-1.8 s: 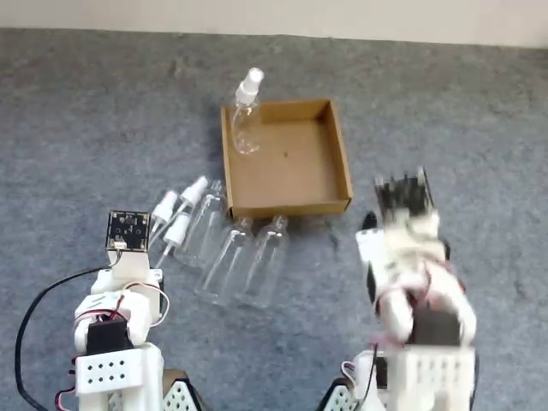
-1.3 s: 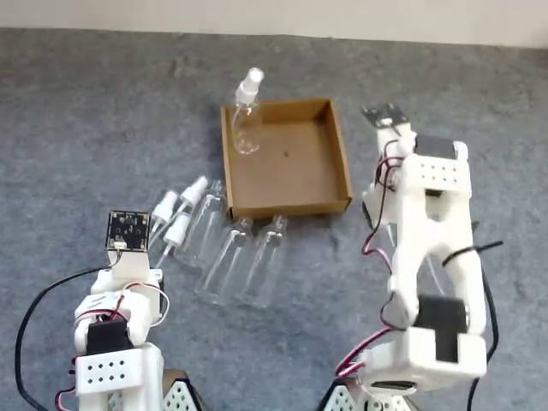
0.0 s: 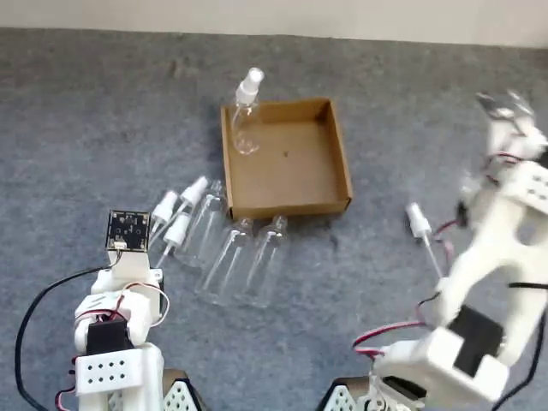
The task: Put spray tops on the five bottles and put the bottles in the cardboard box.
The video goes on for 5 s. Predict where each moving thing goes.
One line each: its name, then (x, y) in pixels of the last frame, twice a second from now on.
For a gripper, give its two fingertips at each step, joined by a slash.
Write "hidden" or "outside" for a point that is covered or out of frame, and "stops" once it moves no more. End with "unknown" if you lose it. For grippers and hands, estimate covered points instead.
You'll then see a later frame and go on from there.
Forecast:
clear plastic bottle: (475, 214) (463, 256) (463, 256) hidden hidden hidden (463, 256) hidden (463, 256) stops
white spray top: (428, 249) (428, 249) (428, 249) hidden hidden hidden (409, 264) hidden hidden hidden (379, 271)
right gripper: (461, 221)/(492, 213) (458, 259)/(486, 252) (443, 211)/(473, 205) (397, 218)/(432, 212) (402, 234)/(428, 225) (390, 221)/(411, 215) (372, 242)/(403, 232) (372, 251)/(397, 242) (338, 258)/(359, 250) (361, 245)/(379, 241) (372, 250)/(390, 246)

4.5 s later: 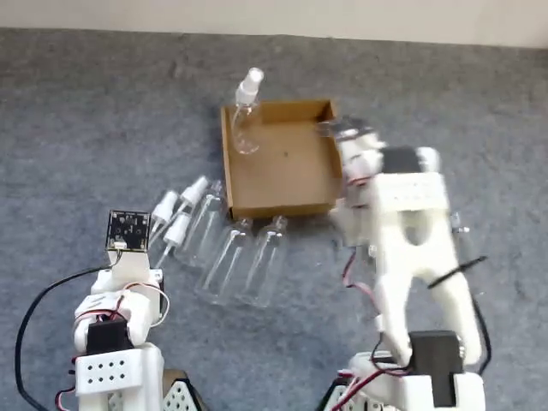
white spray top: hidden (379, 271) (361, 278) (337, 285) (312, 272) (307, 268) (304, 279) (303, 281) (303, 281) (299, 280) (291, 271)
left gripper: (135, 250)/(146, 250) (135, 250)/(146, 250) (135, 250)/(146, 250) (135, 250)/(146, 250) (133, 251)/(143, 252) (156, 249)/(167, 253) (220, 239)/(233, 250) (279, 234)/(299, 251) (298, 236)/(322, 255) (301, 242)/(321, 257) (307, 241)/(319, 252)
right gripper: (361, 245)/(379, 241) (372, 250)/(390, 246) (351, 255)/(370, 249) (325, 261)/(344, 254) (302, 243)/(321, 239) (312, 235)/(332, 233) (342, 242)/(365, 237) (429, 242)/(460, 237) (454, 250)/(486, 243) (451, 261)/(484, 253) (445, 259)/(478, 252)

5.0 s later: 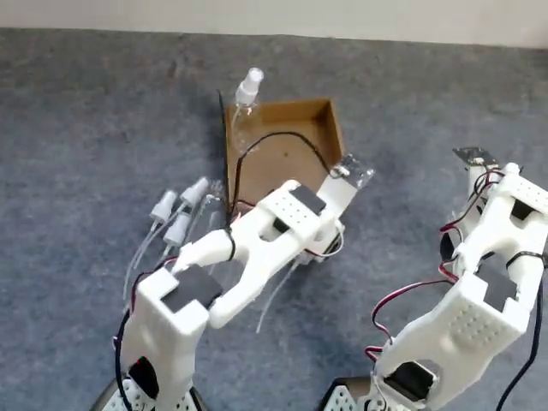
clear plastic bottle: (462, 253) (470, 240) (399, 200) (318, 195) (241, 235) (242, 241) (242, 241) (242, 241) (244, 238) (249, 229) (253, 220)
white spray top: (291, 271) (304, 241) (218, 192) (149, 158) (116, 145) (138, 133) (164, 145) (149, 153) (175, 164) (214, 178) (234, 175)
left gripper: (307, 241)/(319, 252) (321, 205)/(333, 217) (223, 142)/(242, 147) (130, 103)/(156, 101) (64, 100)/(96, 90) (85, 98)/(115, 87) (118, 113)/(148, 100) (93, 123)/(124, 109) (128, 142)/(154, 131) (175, 185)/(196, 179) (187, 200)/(207, 196)
right gripper: (445, 259)/(478, 252) (452, 252)/(485, 244) (385, 216)/(420, 203) (307, 214)/(342, 194) (229, 255)/(264, 227) (219, 267)/(259, 233) (219, 266)/(259, 233) (220, 267)/(260, 233) (221, 260)/(263, 228) (223, 240)/(268, 214) (225, 226)/(265, 199)

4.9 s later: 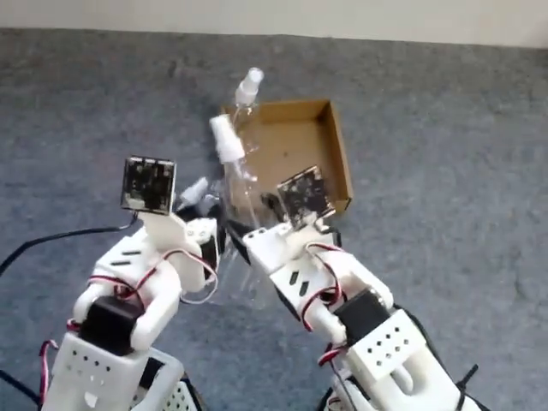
clear plastic bottle: (253, 216) (257, 238) (257, 254) stops
white spray top: (236, 170) (226, 195) (221, 219) (223, 226) (224, 224) (226, 226) (227, 224) (227, 223) (229, 223) (233, 225) (233, 226)
left gripper: (196, 206)/(217, 203) (150, 176)/(170, 169) (147, 164)/(167, 156) (138, 161)/(162, 159) (138, 142)/(169, 139) (157, 158)/(185, 153) (173, 171)/(199, 171) (172, 166)/(207, 166) (177, 162)/(211, 161) (197, 166)/(219, 166) (206, 171)/(226, 174)
right gripper: (226, 220)/(265, 195) (222, 248)/(265, 216) (221, 268)/(264, 232) (223, 271)/(265, 235) stops

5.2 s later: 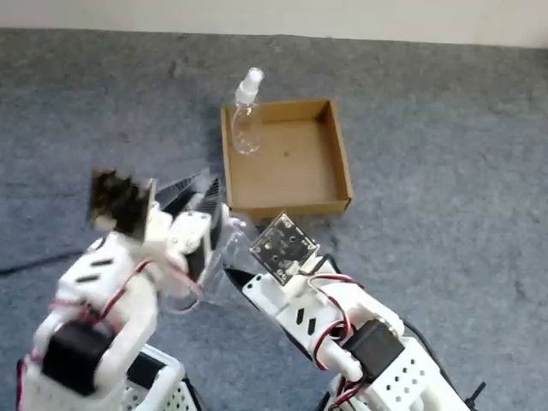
clear plastic bottle: (259, 253) (257, 248) (254, 256) (261, 247) (268, 238) (266, 223) (262, 207) (258, 190) (298, 130) (303, 106) (301, 104)
white spray top: (232, 223) (224, 218) (225, 224) (234, 216) (243, 207) (248, 193) (252, 177) (255, 162) (301, 98) (303, 82) (301, 82)
left gripper: (201, 174)/(218, 178) (143, 183)/(185, 185) (183, 172)/(223, 178) (175, 175)/(215, 181) (168, 178)/(206, 184) (182, 190)/(214, 195) (201, 204)/(226, 209) (220, 218)/(238, 222) (185, 206)/(205, 205) (153, 198)/(172, 195) (147, 197)/(166, 194)
right gripper: (223, 268)/(263, 231) (222, 265)/(257, 223) (218, 271)/(252, 227) (228, 260)/(262, 222) (237, 250)/(272, 217) (234, 231)/(273, 202) (228, 210)/(272, 185) (221, 190)/(271, 168) (271, 127)/(314, 117) (285, 114)/(321, 109) (284, 116)/(319, 110)

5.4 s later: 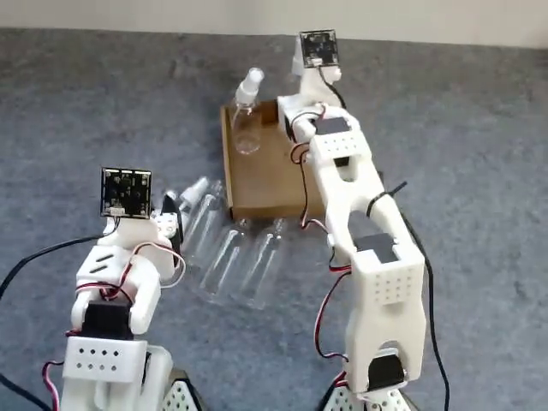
clear plastic bottle: (263, 265) (263, 265) (263, 265) (263, 265) (263, 265) (263, 265) (263, 265) (263, 265) (263, 265) (355, 262) (440, 259)
left gripper: (147, 197)/(166, 194) (147, 197)/(166, 194) (147, 197)/(166, 194) (147, 197)/(166, 194) (147, 197)/(166, 194) (147, 197)/(166, 194) (147, 197)/(166, 194) (147, 197)/(166, 194) (146, 197)/(165, 194) (142, 193)/(162, 195) (139, 190)/(159, 195)
right gripper: (283, 116)/(319, 111) (284, 123)/(320, 118) (284, 125)/(326, 119) (285, 127)/(327, 120) (286, 113)/(329, 107) (287, 97)/(331, 91) (289, 113)/(334, 106) (243, 255)/(283, 243) (245, 271)/(283, 264) (336, 274)/(371, 259) (420, 276)/(453, 255)

